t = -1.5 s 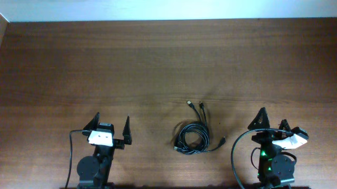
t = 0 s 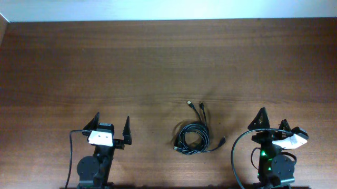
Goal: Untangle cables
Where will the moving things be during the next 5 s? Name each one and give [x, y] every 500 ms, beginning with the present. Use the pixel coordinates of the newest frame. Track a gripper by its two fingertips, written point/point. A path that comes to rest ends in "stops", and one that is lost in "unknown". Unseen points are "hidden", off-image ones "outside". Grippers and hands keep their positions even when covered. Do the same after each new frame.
robot's left gripper: [99, 113]/[127, 117] [99, 113]/[127, 117] [99, 113]/[127, 117] [99, 113]/[127, 117] [99, 113]/[127, 117] [99, 113]/[127, 117] [99, 113]/[127, 117] [99, 113]/[127, 117] [99, 113]/[127, 117] [97, 116]/[127, 122] [123, 114]/[146, 127]

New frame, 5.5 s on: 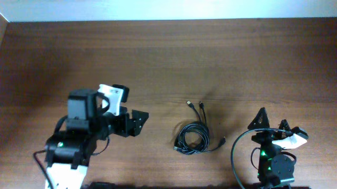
black cable bundle: [194, 136] [194, 136] [190, 132] [182, 126] [177, 123] [178, 120] [176, 117] [175, 123] [175, 125] [176, 124] [177, 121]
robot's left gripper: [126, 110]/[146, 114] [172, 120]/[190, 131] [186, 127]/[189, 129] [156, 127]/[173, 120] [159, 114]/[168, 117] [169, 110]/[169, 110] [161, 99]/[176, 104] [153, 102]/[179, 109] [156, 105]/[181, 111] [156, 127]/[173, 128] [164, 126]/[164, 126]

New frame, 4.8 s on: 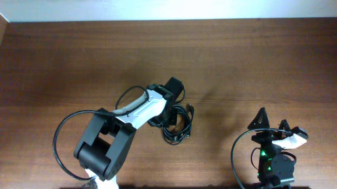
black cable bundle: [176, 124] [178, 117] [178, 112] [176, 113] [175, 113] [177, 112] [183, 113] [187, 114] [177, 100] [181, 103] [183, 102]
robot's left gripper: [165, 125]/[165, 125] [167, 111]/[168, 111] [163, 111]/[164, 111] [159, 111]/[160, 112] [159, 111]/[160, 112] [159, 112]/[160, 112] [169, 115]/[170, 115] [173, 112]/[173, 112] [167, 106]/[168, 106] [164, 100]/[164, 100] [178, 102]/[179, 102]
robot's right gripper: [263, 109]/[283, 120] [263, 109]/[283, 120] [263, 109]/[283, 120] [239, 112]/[259, 115] [211, 136]/[222, 131] [211, 134]/[222, 134] [197, 122]/[202, 125] [196, 126]/[196, 127] [194, 132]/[195, 133] [191, 118]/[195, 118] [195, 118]/[195, 118]

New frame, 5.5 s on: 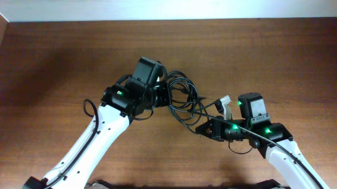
black cable bundle: [184, 99] [185, 101] [187, 104] [187, 108] [186, 114] [186, 114] [196, 117] [181, 125] [177, 127] stops
robot's left gripper: [166, 94]/[167, 94] [147, 96]/[148, 96] [167, 104]/[168, 104] [167, 96]/[167, 96] [165, 101]/[165, 101] [176, 103]/[177, 104] [182, 109]/[184, 110] [177, 108]/[182, 112] [165, 115]/[184, 122] [159, 131]/[173, 119] [165, 138]/[175, 127]
robot's right gripper: [197, 131]/[197, 131] [201, 131]/[207, 134] [201, 119]/[208, 121] [205, 129]/[212, 132] [193, 111]/[199, 111] [195, 111]/[196, 111] [207, 96]/[207, 96] [215, 101]/[221, 104] [222, 107]/[231, 112] [223, 110]/[232, 115] [223, 110]/[232, 115]

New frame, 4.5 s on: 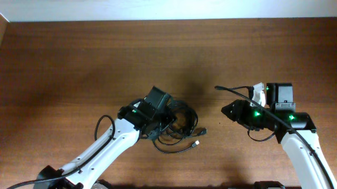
black cable bundle: [177, 127] [177, 127] [174, 124] [172, 122] [172, 122] [173, 122] [171, 114] stops
robot's left gripper: [159, 131]/[173, 119] [165, 138]/[175, 127] [167, 133]/[167, 133] [159, 126]/[165, 122] [174, 115]/[184, 114] [179, 116]/[190, 117] [177, 109]/[177, 109] [161, 103]/[182, 102] [167, 112]/[185, 120] [173, 120]/[178, 122] [182, 127]/[183, 128]
robot's right gripper: [223, 110]/[232, 115] [223, 110]/[232, 115] [223, 111]/[232, 117] [223, 111]/[233, 117] [221, 113]/[232, 120] [221, 117]/[232, 125] [221, 123]/[232, 130] [222, 126]/[233, 134] stops

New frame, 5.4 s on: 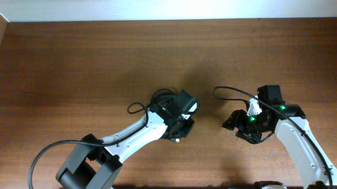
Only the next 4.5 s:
black cable bundle: [171, 114] [171, 117] [171, 116] [175, 114] [177, 111] [168, 109] [169, 110] [173, 110] [175, 109] [176, 109]
robot's left gripper: [181, 122]/[188, 126] [160, 96]/[184, 100] [166, 87]/[177, 100] [175, 95]/[175, 95] [170, 80]/[170, 80] [165, 76]/[165, 76] [146, 70]/[146, 70] [148, 75]/[155, 76] [163, 107]/[179, 113] [180, 120]/[180, 120]
robot's right gripper: [223, 126]/[235, 134] [223, 125]/[235, 133] [223, 124]/[235, 132] [223, 123]/[235, 131] [210, 123]/[219, 127] [178, 93]/[185, 98] [197, 91]/[207, 99] [199, 102]/[209, 105] [208, 116]/[220, 120] [228, 116]/[239, 124]

